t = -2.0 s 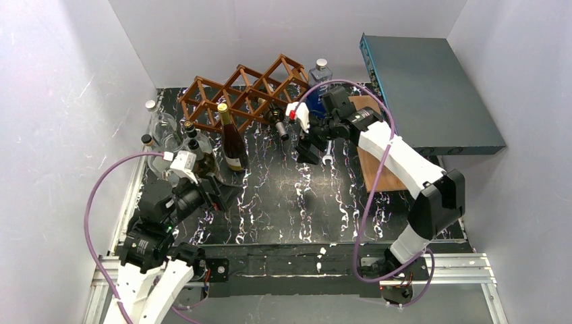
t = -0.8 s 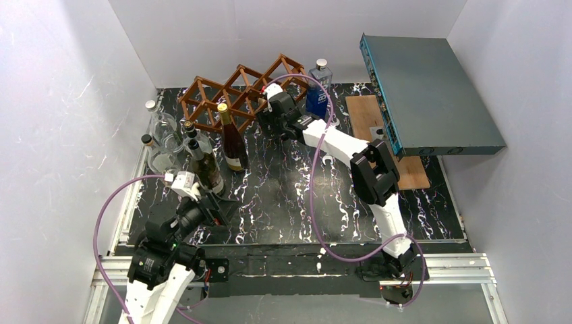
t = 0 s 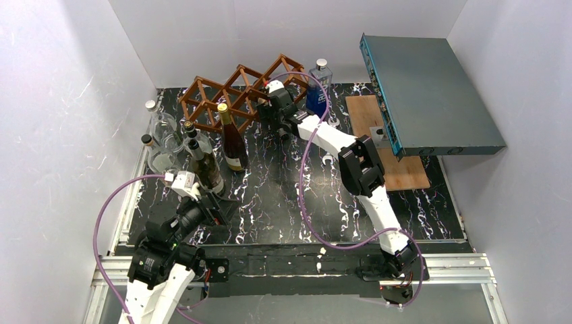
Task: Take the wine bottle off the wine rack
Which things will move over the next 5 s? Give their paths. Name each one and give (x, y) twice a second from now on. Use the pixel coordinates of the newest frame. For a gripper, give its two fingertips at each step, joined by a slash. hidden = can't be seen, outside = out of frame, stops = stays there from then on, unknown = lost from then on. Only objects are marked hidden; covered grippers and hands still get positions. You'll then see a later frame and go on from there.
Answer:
dark green wine bottle with tan label: (273, 115) (273, 115) (273, 115) (274, 116) (277, 122) (280, 129) (283, 135) (286, 142) (289, 152) (293, 167) (298, 178)
robot's left gripper: (222, 198)/(242, 201) (223, 198)/(242, 201) (222, 198)/(242, 201) (223, 198)/(242, 202) (224, 198)/(243, 202) (225, 198)/(244, 203) (225, 197)/(244, 202) (226, 197)/(244, 202) (235, 199)/(251, 207) (251, 202)/(264, 216) (277, 199)/(287, 228)
robot's right gripper: (265, 123)/(286, 116) (265, 123)/(285, 116) (267, 122)/(285, 115) (270, 126)/(288, 119) (275, 138)/(292, 129) (280, 144)/(298, 134) (286, 152)/(304, 141) (290, 164)/(306, 153) (297, 172)/(312, 158) (308, 189)/(318, 170) (315, 195)/(321, 174)

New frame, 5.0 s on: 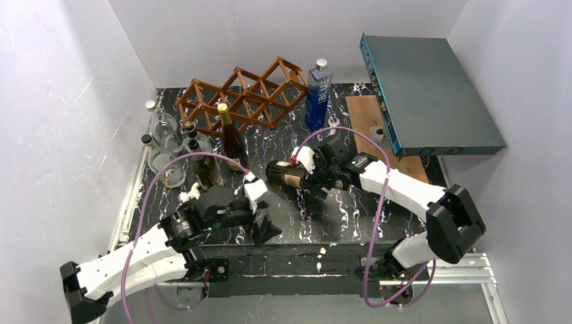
dark green wine bottle with tan label: (298, 177) (300, 188) (302, 193) (302, 195) (303, 196) (301, 197) (297, 198) (293, 198) (295, 196) stops
robot's left gripper: (271, 205)/(282, 230) (280, 191)/(288, 219) (286, 185)/(294, 211) (291, 187)/(298, 213) (296, 191)/(301, 211) (293, 193)/(299, 213) (287, 193)/(294, 212) (285, 193)/(293, 212) (288, 192)/(295, 211) (311, 177)/(318, 202) (315, 180)/(320, 199)
robot's right gripper: (312, 193)/(320, 173) (320, 202)/(322, 181) (321, 206)/(321, 184) (320, 208)/(319, 187) (319, 209)/(318, 189) (318, 211)/(317, 189) (318, 204)/(317, 180) (327, 195)/(325, 180) (327, 191)/(325, 182) (329, 185)/(326, 176) (329, 185)/(326, 174)

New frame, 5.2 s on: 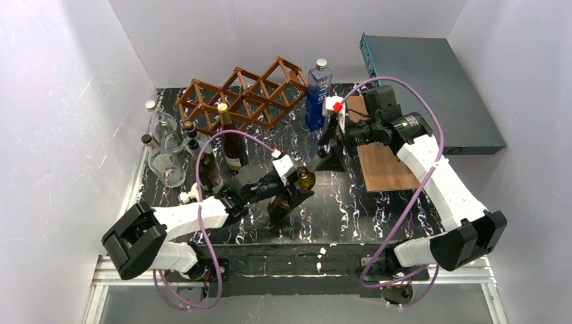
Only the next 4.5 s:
dark green wine bottle with tan label: (294, 192) (295, 191) (298, 190) (306, 184) (319, 166) (326, 152) (327, 152) (329, 154) (338, 156) (340, 153)
robot's left gripper: (305, 173)/(314, 191) (305, 171)/(315, 187) (307, 171)/(318, 187) (302, 166)/(318, 185) (282, 176)/(300, 193) (269, 188)/(288, 202) (261, 191)/(281, 205) (259, 190)/(279, 204) stops
robot's right gripper: (315, 168)/(317, 144) (307, 161)/(311, 146) (307, 155)/(308, 149) (310, 151)/(313, 144) (317, 139)/(322, 132) (322, 125)/(327, 118) (321, 125)/(326, 118) (327, 138)/(331, 129) (336, 138)/(340, 130) (332, 129)/(337, 121)

